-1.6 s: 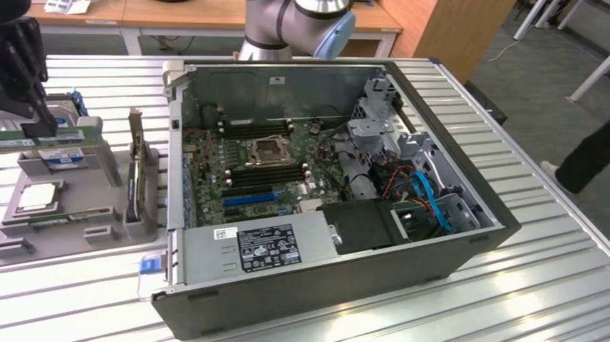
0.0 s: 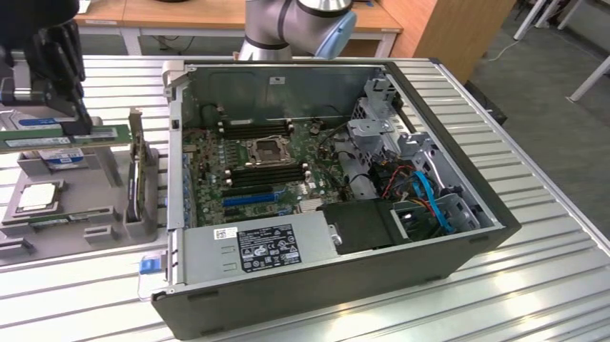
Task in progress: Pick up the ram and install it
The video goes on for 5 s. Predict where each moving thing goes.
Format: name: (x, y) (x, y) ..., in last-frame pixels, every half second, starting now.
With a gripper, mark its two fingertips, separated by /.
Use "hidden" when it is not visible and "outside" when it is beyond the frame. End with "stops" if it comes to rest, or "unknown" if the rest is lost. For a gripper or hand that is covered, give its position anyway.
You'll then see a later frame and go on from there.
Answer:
green RAM stick: (59, 139) (69, 138) (79, 137) (89, 136) (99, 135) (109, 135) (120, 135) (130, 134) (141, 134) (151, 133) (162, 132)
gripper: (91, 131)/(91, 132) (101, 131)/(101, 131) (111, 130)/(111, 131) (121, 130)/(121, 130) (131, 129)/(131, 130) (141, 129)/(141, 129) (150, 128)/(150, 129) (159, 128)/(159, 129) (168, 127)/(168, 128) (177, 127)/(177, 128) (186, 126)/(186, 127)

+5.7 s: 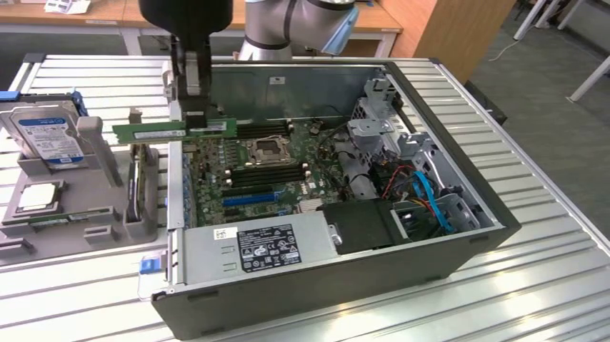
green RAM stick: (176, 131) (187, 131) (197, 130) (207, 129) (218, 129) (229, 128) (240, 127) (248, 127) (256, 126) (264, 126) (271, 126)
gripper: (200, 126)/(200, 126) (210, 125)/(210, 126) (220, 125)/(220, 125) (230, 124)/(230, 125) (240, 124)/(240, 125) (250, 123)/(250, 124) (261, 123)/(261, 123) (271, 122)/(272, 123) (281, 122)/(282, 122) (290, 121)/(290, 122) (293, 121)/(293, 122)

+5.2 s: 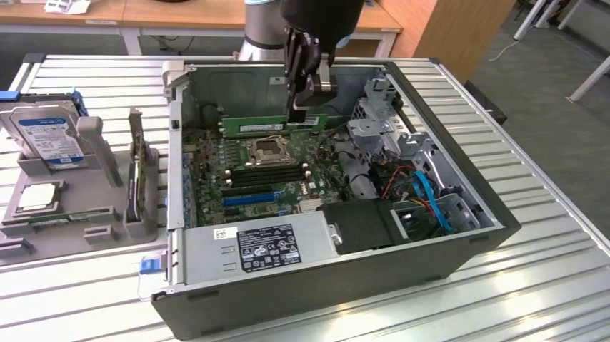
green RAM stick: (274, 125) (273, 122) (272, 118) (271, 114) (269, 111) (269, 107) (268, 103) (267, 100) (267, 98) (267, 99) (266, 104)
gripper: (293, 121)/(293, 122) (292, 120)/(292, 120) (291, 116)/(291, 117) (289, 111)/(289, 112) (287, 106)/(287, 107) (285, 102)/(285, 103) (284, 99)/(284, 99) (283, 96)/(283, 96) (283, 95)/(283, 96) (282, 97)/(282, 97) (282, 102)/(282, 102)

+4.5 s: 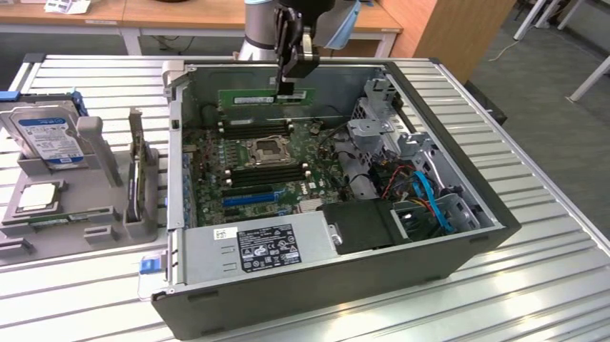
green RAM stick: (267, 99) (266, 104) (266, 108) (265, 113) (264, 117) (264, 120) (264, 121) (266, 122) (270, 122) stops
gripper: (282, 97)/(282, 97) (282, 102)/(282, 102) (281, 107)/(281, 107) (280, 111)/(281, 112) (280, 115)/(280, 115) (280, 118)/(280, 118) (279, 119)/(280, 119) (280, 119)/(280, 119) (284, 119)/(285, 119) stops

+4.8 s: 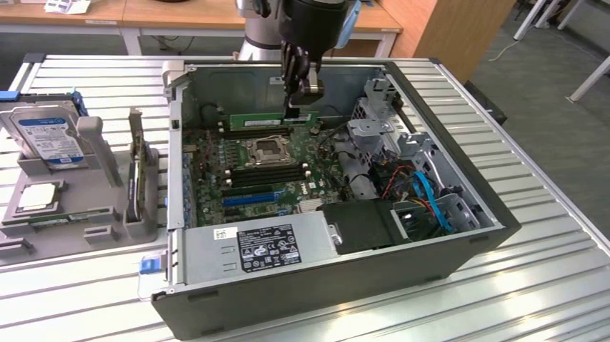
green RAM stick: (274, 122) (274, 125) (273, 127) (273, 129) (273, 130) (273, 132) (272, 133) (272, 133) (272, 135) stops
gripper: (288, 118)/(289, 119) (288, 121)/(288, 122) (287, 125)/(287, 126) (287, 128)/(287, 129) (287, 129)/(287, 129) (287, 130)/(287, 130) (287, 130)/(287, 131) (287, 131)/(287, 131) (287, 133)/(287, 134) (286, 136)/(286, 137) (286, 139)/(286, 139)

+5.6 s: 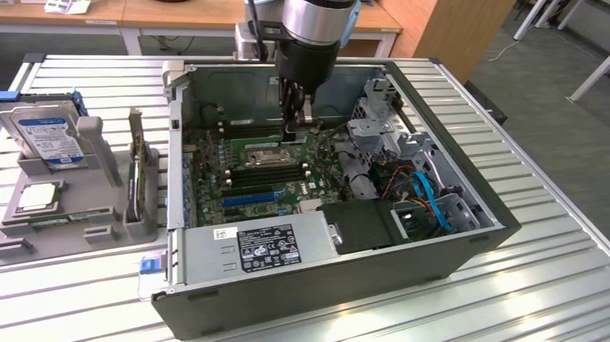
green RAM stick: (271, 143) (271, 145) (271, 146) (271, 148) (271, 149) (271, 150) (270, 151) (270, 153) stops
gripper: (285, 141)/(286, 142) (285, 143)/(285, 144) (285, 145)/(285, 145) (285, 146)/(285, 146) (285, 147)/(285, 148) (284, 148)/(284, 149) (284, 150)/(284, 150) (284, 151)/(284, 152) stops

